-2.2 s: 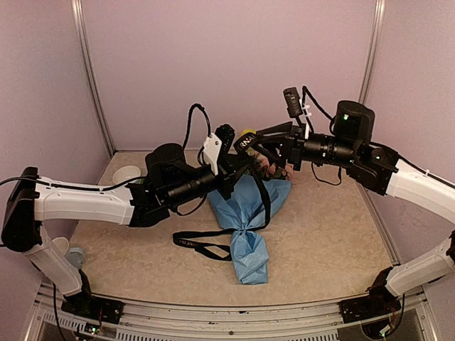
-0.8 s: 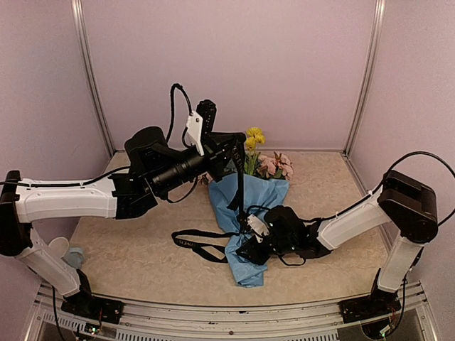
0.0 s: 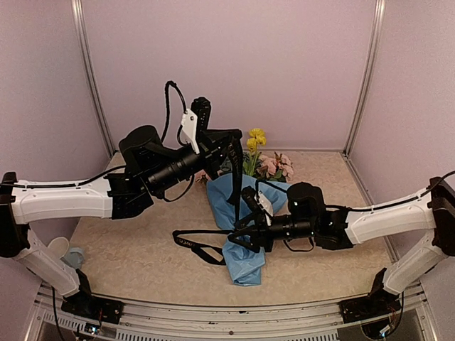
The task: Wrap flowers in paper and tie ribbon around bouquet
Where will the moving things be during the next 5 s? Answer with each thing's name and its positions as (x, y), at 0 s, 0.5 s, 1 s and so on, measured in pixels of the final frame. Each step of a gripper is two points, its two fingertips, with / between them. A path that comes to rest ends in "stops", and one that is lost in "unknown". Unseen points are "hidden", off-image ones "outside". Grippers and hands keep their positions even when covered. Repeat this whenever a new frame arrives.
flower bouquet in blue paper: (245, 204) (245, 204) (245, 204) (245, 204) (245, 204) (246, 194) (246, 197) (246, 201) stops
black printed ribbon: (223, 217) (225, 217) (228, 222) (230, 226) (235, 225) (240, 225) (240, 228) (240, 231) (241, 234) stops
robot's left gripper: (240, 133)/(240, 133) (241, 137)/(242, 138) (233, 143)/(247, 157) (172, 215)/(197, 220) (187, 233)/(187, 233) (171, 229)/(172, 229) (165, 225)/(165, 225) (163, 224)/(163, 224) (202, 199)/(202, 199) (215, 208)/(215, 208) (212, 205)/(212, 206)
robot's right gripper: (229, 239)/(235, 227) (242, 183)/(254, 162) (237, 166)/(237, 166) (247, 167)/(247, 167) (256, 165)/(256, 165) (319, 213)/(319, 213) (327, 227)/(327, 227) (327, 228)/(327, 228) (315, 218)/(329, 226) (286, 199)/(298, 195) (216, 219)/(219, 200)

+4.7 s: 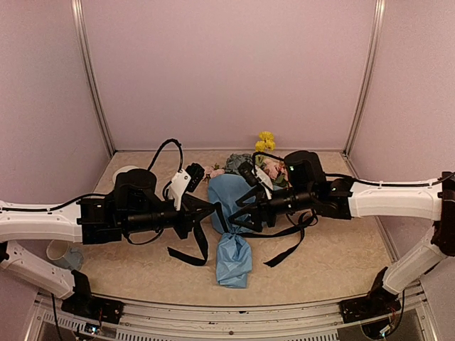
flower bouquet in blue paper: (246, 204) (246, 204) (246, 204) (246, 205) (246, 213) stops
black printed ribbon: (242, 237) (242, 237) (242, 237) (243, 239) (245, 243) (245, 244) (245, 244) (244, 245) (243, 248) (237, 234) (225, 205)
robot's left gripper: (213, 208)/(214, 208) (211, 204)/(211, 204) (211, 203)/(211, 203) (202, 220)/(212, 230) (192, 214)/(209, 234) (218, 214)/(233, 235) (236, 225)/(237, 227) (237, 228)/(237, 229) (239, 232)/(239, 233) (239, 235)/(240, 235) (240, 247)/(240, 247)
robot's right gripper: (230, 219)/(238, 204) (219, 212)/(217, 200) (215, 217)/(215, 216) (226, 221)/(226, 220) (225, 215)/(225, 215) (223, 214)/(223, 214) (223, 213)/(223, 213) (239, 207)/(247, 201) (296, 230)/(314, 231) (299, 240)/(299, 240) (202, 129)/(202, 129)

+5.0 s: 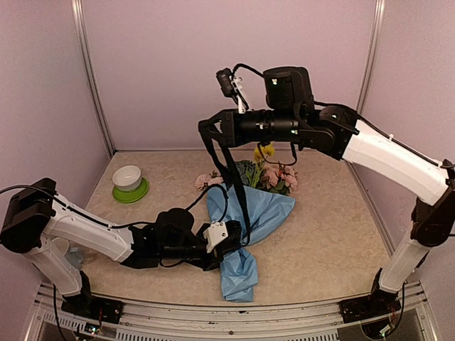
black printed ribbon: (225, 205) (190, 222) (194, 226) (199, 238) (200, 241) (201, 245) (202, 247) (202, 247) (202, 246) (203, 246) (206, 246)
robot's left gripper: (240, 247)/(240, 247) (242, 253)/(242, 253) (243, 253)/(244, 253) (244, 254)/(244, 254) (245, 258)/(245, 258) (242, 256)/(242, 256) (242, 255)/(242, 256) (240, 248)/(242, 258) (189, 191)/(214, 211) (176, 220)/(192, 224) (191, 228)/(191, 228)
robot's right gripper: (202, 129)/(202, 129) (132, 181)/(136, 179) (123, 191)/(144, 179) (160, 204)/(183, 187) (169, 197)/(189, 174) (243, 212)/(248, 196) (239, 242)/(242, 231) (237, 245)/(237, 245) (237, 238)/(237, 238) (236, 239)/(237, 239) (236, 236)/(236, 235)

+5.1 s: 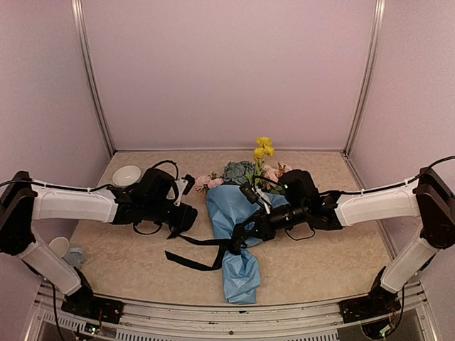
black printed ribbon: (206, 247) (219, 246) (238, 253) (243, 256) (245, 259) stops
robot's left gripper: (194, 217)/(195, 217) (264, 238)/(264, 238) (313, 287)/(313, 287) (335, 263)/(335, 264) (321, 254)/(317, 294) (268, 218)/(273, 247) (212, 223)/(223, 244) (229, 222)/(233, 229) (232, 222)/(232, 223) (229, 223)/(229, 223) (228, 223)/(228, 223)
robot's right gripper: (236, 231)/(237, 231) (240, 215)/(240, 215) (240, 211)/(241, 211) (240, 213)/(240, 213) (240, 213)/(240, 213) (238, 216)/(238, 216) (229, 216)/(229, 216) (226, 215)/(226, 215) (231, 215)/(236, 210) (236, 237)/(239, 235) (236, 240)/(236, 240)

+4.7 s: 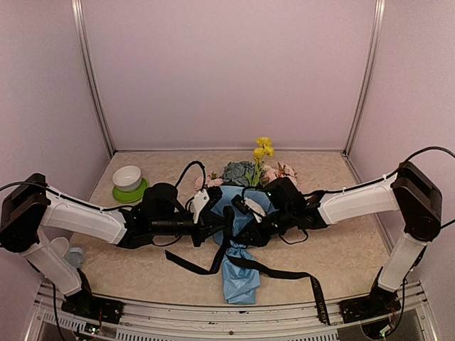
robot's left gripper: (229, 223)/(229, 223) (226, 223)/(226, 223) (225, 225)/(226, 225) (217, 224)/(222, 231) (199, 212)/(207, 222) (239, 252)/(239, 262) (238, 250)/(238, 253) (243, 240)/(243, 240) (244, 240)/(244, 241) (241, 239)/(242, 242) (240, 241)/(241, 245)
robot's right gripper: (236, 241)/(237, 239) (237, 238)/(237, 238) (241, 236)/(241, 236) (247, 238)/(247, 237) (246, 238)/(246, 238) (245, 238)/(245, 238) (245, 239)/(245, 239) (244, 238)/(244, 238) (245, 235)/(248, 233) (249, 228)/(249, 228) (241, 240)/(241, 240)

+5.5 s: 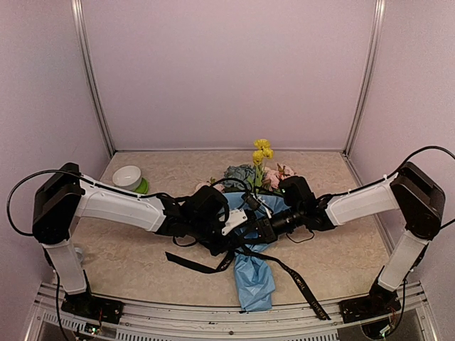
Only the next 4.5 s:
robot's right gripper: (239, 240)/(239, 240) (241, 237)/(244, 235) (241, 239)/(242, 239) (241, 241)/(241, 241) (238, 241)/(238, 241) (241, 234)/(244, 233) (243, 242)/(243, 241) (244, 240)/(244, 240) (236, 248)/(239, 246) (246, 228)/(253, 224)

